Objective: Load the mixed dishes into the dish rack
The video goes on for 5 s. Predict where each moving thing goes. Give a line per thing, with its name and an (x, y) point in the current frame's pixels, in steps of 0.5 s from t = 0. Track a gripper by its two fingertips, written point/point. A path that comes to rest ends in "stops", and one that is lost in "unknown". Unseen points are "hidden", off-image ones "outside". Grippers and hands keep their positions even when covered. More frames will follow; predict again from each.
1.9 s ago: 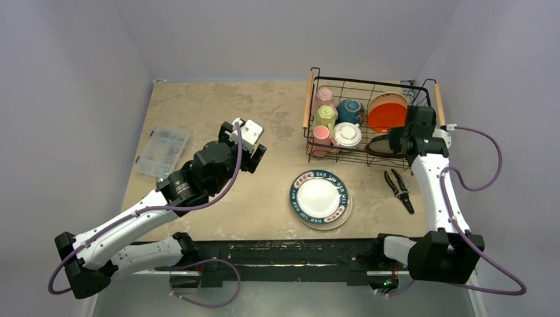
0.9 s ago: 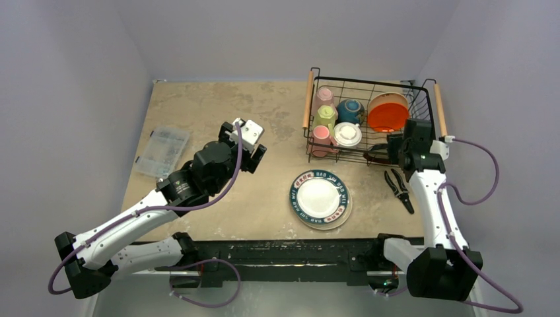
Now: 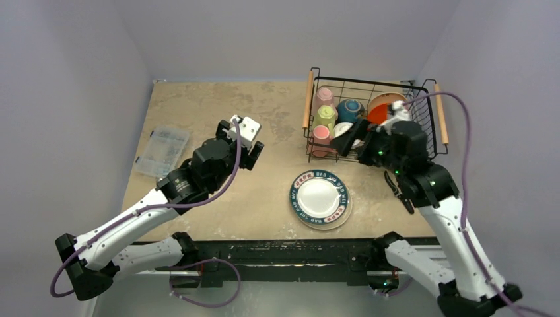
white plate with green lettered rim: (318, 197) (318, 197) (318, 197) (318, 197) (318, 197) (318, 197) (317, 196) (313, 194) (305, 192) (303, 188) (307, 184)
left gripper: (223, 121)/(262, 144) (228, 135)/(264, 157) (242, 158)/(269, 180) (246, 162)/(271, 185) (242, 152)/(270, 176) (237, 141)/(269, 167) (225, 120)/(263, 143) (211, 117)/(252, 137) (196, 121)/(236, 135) (190, 125)/(231, 138) (193, 129)/(233, 142)
right gripper: (333, 143)/(347, 155) (319, 191)/(337, 201) (326, 199)/(344, 211) (326, 199)/(344, 211) (320, 199)/(337, 207) (314, 198)/(329, 203) (323, 201)/(334, 206) (326, 199)/(334, 207) (325, 194)/(331, 201) (326, 184)/(331, 191) (328, 176)/(334, 183)

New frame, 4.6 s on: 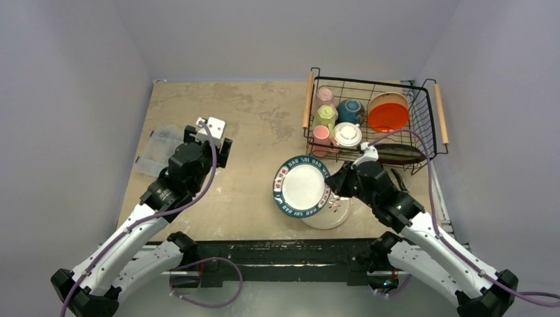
white plate with green lettered rim: (303, 187) (309, 183) (315, 180) (320, 177) (326, 173) (332, 170) (338, 167) (344, 163) (350, 160) (356, 157) (362, 153)
left gripper: (189, 127)/(230, 140) (194, 130)/(233, 143) (199, 132)/(237, 145) (204, 135)/(240, 148) (209, 137)/(243, 150) (214, 140)/(247, 153) (219, 143)/(250, 156) (224, 145)/(253, 158) (229, 148)/(257, 161) (234, 150)/(260, 163) (238, 153)/(263, 166)
right gripper: (326, 180)/(331, 187) (329, 174)/(335, 182) (333, 168)/(339, 177) (337, 162)/(343, 171) (340, 156)/(347, 166) (344, 150)/(351, 160) (348, 144)/(355, 155) (352, 138)/(359, 149) (355, 132)/(364, 144) (359, 126)/(368, 139) (363, 119)/(372, 133)

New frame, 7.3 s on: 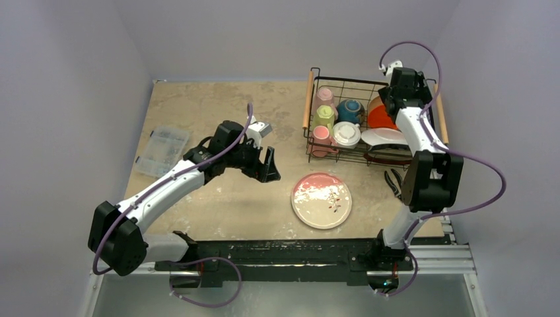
white plate with green lettered rim: (388, 138) (388, 138) (388, 138) (388, 138) (388, 138) (388, 138) (387, 138) (387, 138) (386, 138) (384, 134) (386, 125)
left gripper: (261, 165)/(278, 178) (258, 165)/(277, 179) (251, 151)/(268, 162) (253, 156)/(270, 167) (258, 164)/(275, 175) (257, 165)/(274, 177) (266, 172)/(282, 184) stops
right gripper: (380, 92)/(390, 109) (400, 94)/(415, 105) (398, 120)/(413, 132) (395, 115)/(410, 132) (385, 101)/(403, 125) (352, 103)/(367, 109) (352, 129)/(364, 128) (356, 139)/(366, 135) (357, 143)/(367, 139) (359, 143)/(368, 140) (365, 137)/(373, 135)

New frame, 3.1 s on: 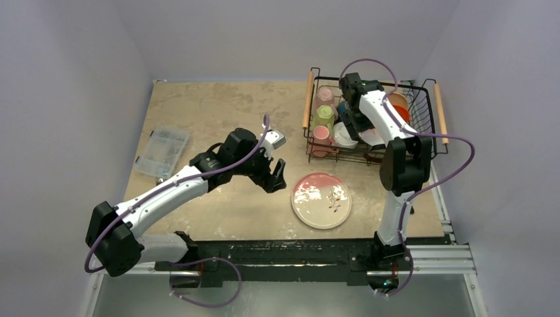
white plate with green lettered rim: (387, 138) (387, 138) (385, 138) (384, 132) (387, 121) (393, 114) (396, 114) (396, 118) (391, 126) (393, 124) (390, 102)
right gripper: (352, 136)/(364, 133) (357, 140)/(367, 136) (357, 144)/(367, 141) (360, 142)/(369, 139) (367, 135)/(375, 132) (375, 129)/(382, 126) (380, 122)/(387, 120) (380, 124)/(387, 122) (374, 133)/(381, 132) (370, 132)/(377, 131) (368, 113)/(375, 111)

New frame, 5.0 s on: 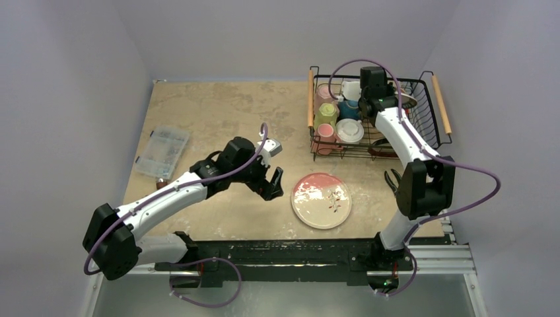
white plate with green lettered rim: (390, 100) (390, 110) (390, 117) (391, 122) (395, 121) stops
left gripper: (266, 181)/(283, 194) (266, 181)/(283, 194) (266, 181)/(283, 194) (266, 181)/(283, 194) (266, 181)/(283, 194) (266, 181)/(283, 194) (266, 181)/(282, 194) (266, 181)/(282, 194) (274, 180)/(288, 189) (279, 184)/(290, 189) (283, 191)/(292, 190)
right gripper: (368, 111)/(375, 109) (368, 121)/(375, 119) (370, 126)/(377, 124) (371, 130)/(378, 129) (377, 130)/(384, 128) (381, 126)/(388, 124) (379, 119)/(391, 118) (382, 113)/(399, 114) (378, 107)/(397, 109) (368, 136)/(388, 145) (355, 180)/(376, 197)

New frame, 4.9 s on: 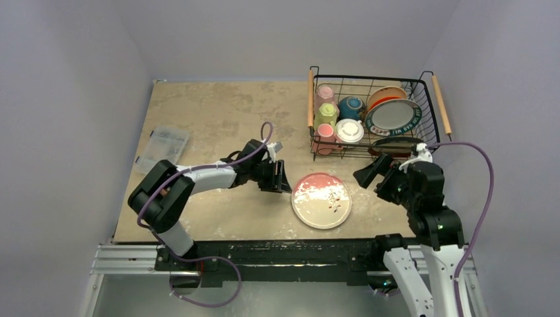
pink and cream plate: (321, 201) (321, 201) (320, 200) (316, 197) (310, 189) (308, 187) (306, 189) (305, 191) stops
left gripper: (282, 191)/(291, 190) (288, 191)/(296, 192) (290, 192)/(295, 192) (287, 191)/(292, 191) (281, 185)/(286, 185) (279, 179)/(283, 180) stops
right gripper: (356, 176)/(378, 194) (349, 198)/(365, 211) (350, 203)/(358, 210) (343, 198)/(350, 203) (336, 189)/(343, 196) (330, 191)/(339, 198) (324, 193)/(335, 200) (318, 194)/(331, 201) (308, 198)/(322, 203) (284, 208)/(297, 211) (285, 206)/(294, 214)

